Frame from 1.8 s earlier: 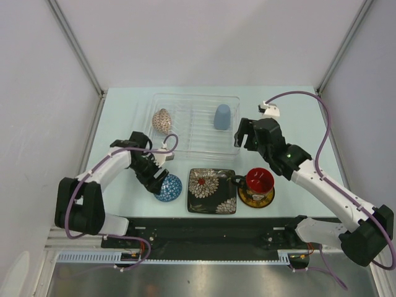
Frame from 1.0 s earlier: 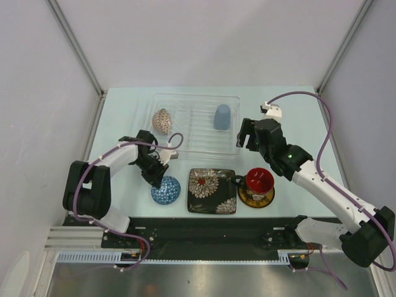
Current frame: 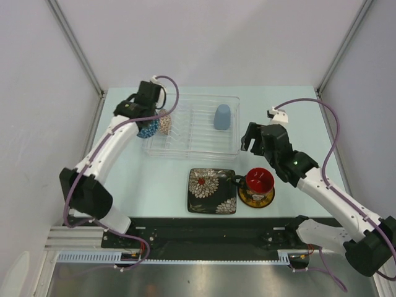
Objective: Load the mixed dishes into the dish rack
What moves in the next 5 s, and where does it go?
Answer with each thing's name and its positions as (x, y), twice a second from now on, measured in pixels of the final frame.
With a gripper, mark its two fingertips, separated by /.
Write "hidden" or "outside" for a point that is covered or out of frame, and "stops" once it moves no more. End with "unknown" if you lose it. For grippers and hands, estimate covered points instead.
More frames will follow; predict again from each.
blue patterned bowl: (147, 126) (152, 134) hidden hidden hidden hidden hidden (160, 137) stops
robot's left gripper: (132, 116)/(132, 116) (134, 123)/(134, 123) (139, 127)/(139, 127) (144, 128)/(144, 128) (150, 131)/(150, 131) (153, 133)/(153, 133) (148, 131)/(157, 139) (145, 122)/(160, 132) (162, 158)/(173, 171) (174, 159)/(184, 170) (175, 163)/(184, 174)
robot's right gripper: (243, 139)/(262, 142) (247, 140)/(266, 143) (249, 139)/(268, 143) (251, 139)/(269, 143) (251, 140)/(269, 145) (251, 141)/(269, 146) (250, 141)/(269, 146) (247, 154)/(266, 154) (227, 198)/(244, 190) (225, 206)/(242, 200) (221, 207)/(237, 202)

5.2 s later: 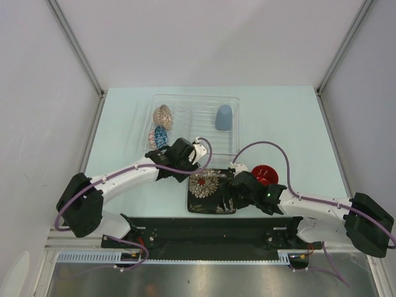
black floral square plate: (212, 191) (207, 190) (200, 188) (197, 187) (195, 187) (193, 188) (191, 188) (189, 185) (191, 185) (192, 182) (198, 99)
robot's left gripper: (175, 163)/(184, 174) (164, 173)/(171, 185) (159, 178)/(165, 190) (156, 184)/(161, 196) (159, 186)/(164, 198) (160, 185)/(165, 196) (161, 182)/(166, 193) (161, 182)/(166, 193) (159, 182)/(164, 193) (142, 125)/(155, 134) (135, 127)/(147, 131)
robot's right gripper: (220, 204)/(236, 199) (217, 200)/(231, 195) (208, 194)/(222, 188) (203, 189)/(217, 184) (198, 182)/(209, 178) (203, 184)/(210, 181) (199, 184)/(205, 182) (196, 179)/(199, 178) (201, 178)/(201, 178) (203, 174)/(204, 174) (215, 91)/(216, 90)

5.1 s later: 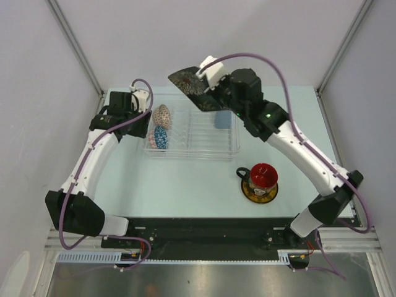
black floral square plate: (199, 89) hidden hidden hidden hidden (175, 100) stops
robot's left gripper: (134, 128)/(146, 131) (126, 129)/(138, 130) (127, 133)/(138, 134) (127, 133)/(138, 135) (126, 134)/(137, 135) (125, 134)/(136, 136) (126, 134)/(137, 136) (126, 134)/(137, 135) (142, 125)/(153, 129) (152, 127)/(163, 133) (151, 128)/(162, 134)
robot's right gripper: (212, 85)/(213, 84) (185, 96)/(185, 95) (189, 85)/(189, 85) (190, 95)/(190, 94) (185, 96)/(185, 95) (179, 96)/(180, 91) (176, 100)/(178, 94) (191, 90)/(201, 74) (236, 128)/(253, 120) (238, 177)/(255, 170) (256, 176)/(273, 177)

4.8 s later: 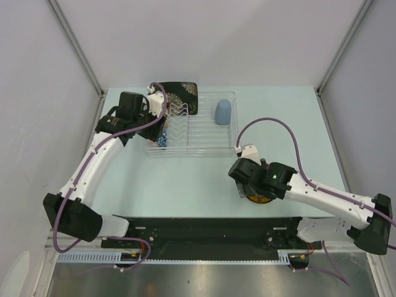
black skull mug with red interior: (261, 179) (261, 179) (261, 179) (265, 177) (262, 175) (243, 152) (222, 120) (214, 100) (207, 100) (205, 94) (203, 93)
robot's left gripper: (151, 128)/(162, 134) (151, 131)/(162, 137) (151, 133)/(162, 139) (151, 133)/(161, 139) (150, 135)/(161, 141) (151, 134)/(161, 140) (175, 108)/(183, 114) (185, 130)/(192, 133) (196, 126)/(203, 126) (200, 125)/(203, 124) (200, 122)/(203, 120)
robot's right gripper: (244, 188)/(260, 182) (260, 165)/(277, 172) (249, 161)/(263, 169) (248, 168)/(261, 173) (252, 172)/(254, 172) (237, 159)/(239, 159) (208, 115)/(210, 115) (208, 103)/(209, 103) (201, 105)/(202, 105) (199, 100)/(200, 99) (199, 97)/(200, 97)

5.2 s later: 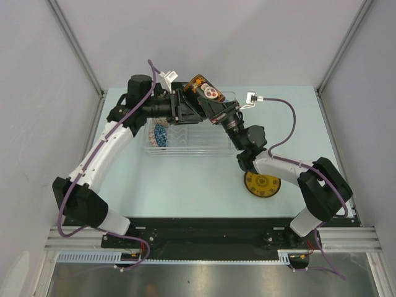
black skull mug with red interior: (203, 93) (201, 92) (195, 93) (186, 90) (188, 98) (204, 113) (217, 115) (220, 123) (222, 126) stops
robot's left gripper: (199, 121)/(203, 119) (199, 120)/(201, 119) (192, 120)/(193, 119) (182, 114)/(184, 113) (183, 117)/(186, 117) (199, 133)/(201, 135) (204, 129)/(206, 131) (206, 134)/(208, 137) (208, 138)/(209, 140) stops
robot's right gripper: (198, 97)/(199, 97) (197, 98)/(197, 98) (193, 102)/(194, 102) (208, 108)/(208, 106) (243, 110)/(253, 101) (245, 123)/(261, 116) (259, 121)/(275, 118) (261, 121)/(277, 119) stops

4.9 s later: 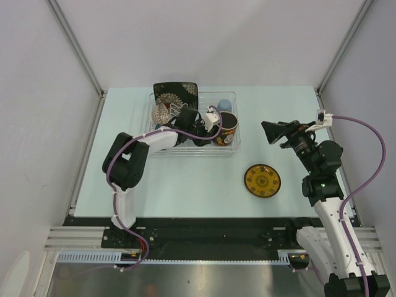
yellow patterned saucer: (262, 181) (262, 181) (262, 181) (262, 181) (262, 181) (262, 181) (262, 181) (256, 181) (246, 182) (239, 184) (229, 183)
robot's left gripper: (209, 140)/(211, 142) (208, 139)/(210, 141) (207, 139)/(208, 141) (206, 134)/(213, 145) (203, 126)/(212, 141) (193, 104)/(205, 122) (179, 145)/(189, 163) (181, 151)/(189, 169) (188, 155)/(194, 173) (191, 154)/(196, 173) (193, 158)/(196, 178)
robot's right gripper: (264, 121)/(279, 122) (264, 122)/(278, 122) (262, 125)/(276, 126) (263, 124)/(276, 126) (261, 130)/(275, 133) (274, 155)/(291, 167) (269, 173)/(286, 185) (256, 162)/(269, 172) (249, 168)/(261, 178) (242, 178)/(254, 185) (233, 181)/(243, 187)

